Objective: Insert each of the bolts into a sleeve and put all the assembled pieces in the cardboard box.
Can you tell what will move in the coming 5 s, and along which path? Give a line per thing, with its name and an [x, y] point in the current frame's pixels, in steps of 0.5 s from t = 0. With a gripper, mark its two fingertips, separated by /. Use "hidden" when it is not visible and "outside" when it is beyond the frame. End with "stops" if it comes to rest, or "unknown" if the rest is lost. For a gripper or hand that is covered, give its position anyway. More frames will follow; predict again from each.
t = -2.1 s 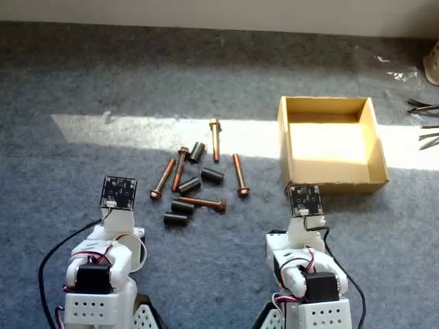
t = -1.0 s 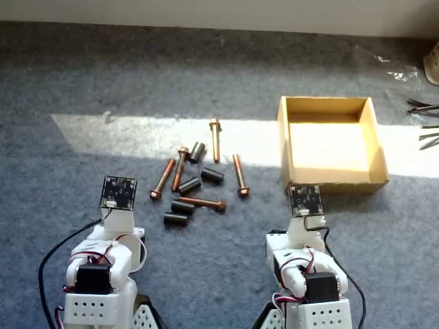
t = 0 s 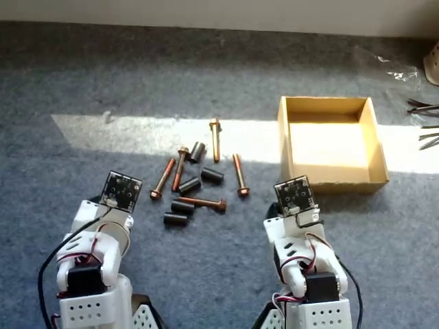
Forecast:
left gripper: [115, 197]/[120, 198] [99, 185]/[104, 186] [106, 191]/[111, 192] [119, 193]/[125, 195] [111, 196]/[117, 197] [104, 199]/[109, 199] [98, 202]/[104, 202] stops
right gripper: [282, 197]/[287, 195] [278, 214]/[283, 211] [282, 214]/[288, 211] [286, 198]/[292, 196] [253, 181]/[260, 176] [230, 182]/[239, 171] [211, 188]/[222, 171] [209, 184]/[221, 165] [208, 184]/[220, 163] [208, 187]/[221, 166] [207, 185]/[220, 166]

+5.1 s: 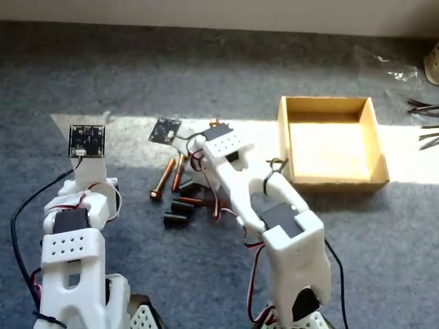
black cylindrical sleeve: hidden hidden hidden hidden hidden [233, 198] [238, 193] [239, 191] stops
left gripper: [99, 203]/[104, 203] [99, 203]/[104, 203] [99, 203]/[105, 203] [100, 203]/[106, 203] [109, 190]/[114, 191] [117, 178]/[123, 179] [140, 163]/[147, 165] [162, 155]/[176, 159] [167, 155]/[187, 160] [172, 155]/[191, 160] [174, 156]/[190, 160]
right gripper: [207, 184]/[220, 166] [209, 182]/[216, 169] [218, 176]/[226, 164] [229, 168]/[239, 157] [229, 182]/[239, 172] [229, 197]/[240, 187] [232, 197]/[245, 189] [233, 195]/[247, 189] stops

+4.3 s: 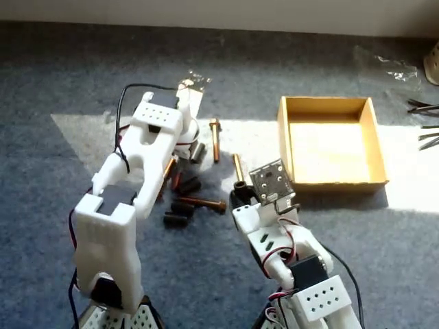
black cylindrical sleeve: [240, 188] [240, 188] [240, 188] [240, 188] [226, 201] [222, 195] [205, 199] [204, 195] [201, 185] [202, 184] [207, 182]
copper flange bolt: [180, 169] [179, 169] [179, 169] [179, 169] [177, 155] [168, 152] hidden [163, 132] [180, 142] [190, 148] [195, 153]
left gripper: [171, 155]/[192, 160] [174, 156]/[190, 160] [176, 157]/[188, 160] [178, 158]/[187, 160] [176, 142]/[185, 145] [167, 140]/[176, 144] [157, 134]/[166, 137] [156, 128]/[167, 131] [173, 136]/[186, 139] [183, 143]/[197, 145] [188, 147]/[202, 149]
right gripper: [233, 192]/[248, 187] [233, 192]/[248, 187] [233, 192]/[248, 187] [233, 192]/[248, 187] [219, 206]/[233, 197] [215, 200]/[229, 192] [199, 204]/[212, 195] [197, 199]/[211, 191] [193, 189]/[209, 182] [195, 188]/[209, 181] [199, 185]/[214, 176]

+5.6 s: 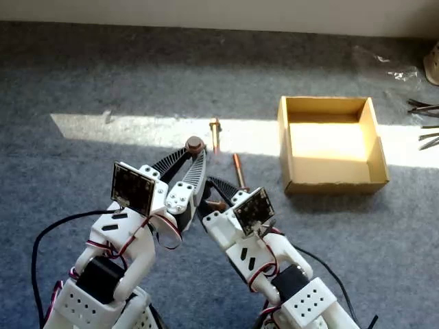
black cylindrical sleeve: [204, 185] hidden hidden hidden hidden [231, 179] [270, 168] [301, 155] [308, 145] hidden hidden
copper flange bolt: [195, 155] [195, 159] [195, 163] [197, 168] [205, 176] [230, 173] [269, 165] [301, 153] [307, 144] [304, 146] hidden
left gripper: [189, 149]/[203, 151] [189, 153]/[203, 155] [189, 157]/[204, 160] [189, 160]/[207, 164] [187, 155]/[218, 165] [170, 148]/[195, 155] [166, 155]/[170, 156] [165, 158]/[169, 160] [157, 157]/[161, 158] [150, 156]/[154, 157] [149, 156]/[153, 157]
right gripper: [196, 188]/[210, 179] [198, 187]/[213, 177] [200, 185]/[215, 175] [202, 183]/[217, 174] [205, 183]/[220, 174] [222, 176]/[239, 170] [261, 166]/[279, 162] [292, 152]/[310, 152] [299, 142]/[315, 141] [297, 141]/[311, 139] [307, 141]/[321, 140]

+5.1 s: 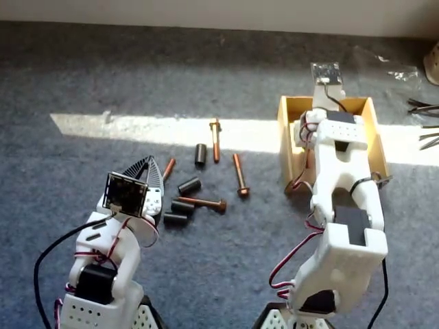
copper flange bolt: hidden [310, 148] [306, 150] [298, 151] [292, 151] [292, 151] hidden hidden [292, 151] stops
left gripper: [149, 156]/[153, 157] [149, 156]/[153, 157] [151, 155]/[155, 156] [151, 155]/[155, 156] [150, 155]/[154, 155] [146, 154]/[150, 155] [128, 152]/[132, 153] [85, 155]/[89, 155] [71, 161]/[75, 161] [74, 168]/[78, 168] [69, 171]/[73, 171]
right gripper: [309, 141]/[323, 140] [303, 141]/[318, 140] [299, 142]/[319, 140] [298, 140]/[322, 137] [295, 130]/[320, 126] [286, 123]/[311, 118] [273, 127]/[298, 118] [238, 160]/[259, 143] [213, 201]/[226, 177] [202, 222]/[211, 197] [194, 228]/[202, 204]

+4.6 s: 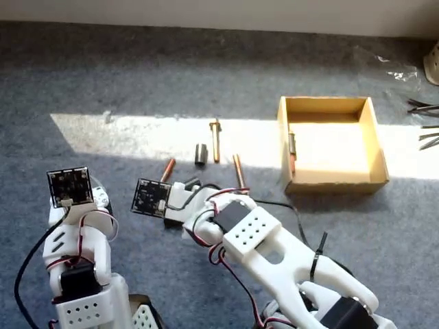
black cylindrical sleeve: [176, 219] [176, 219] [176, 219] [176, 219] [176, 219] [176, 219] [175, 221] [174, 224] [172, 228] stops
right gripper: [201, 225]/[209, 200] [193, 228]/[200, 205] [189, 217]/[197, 195] [187, 214]/[195, 193] [184, 213]/[192, 193] [181, 215]/[188, 195] [179, 217]/[186, 197] [180, 215]/[186, 198] [181, 213]/[185, 199] [194, 205]/[199, 194] [223, 188]/[232, 178]

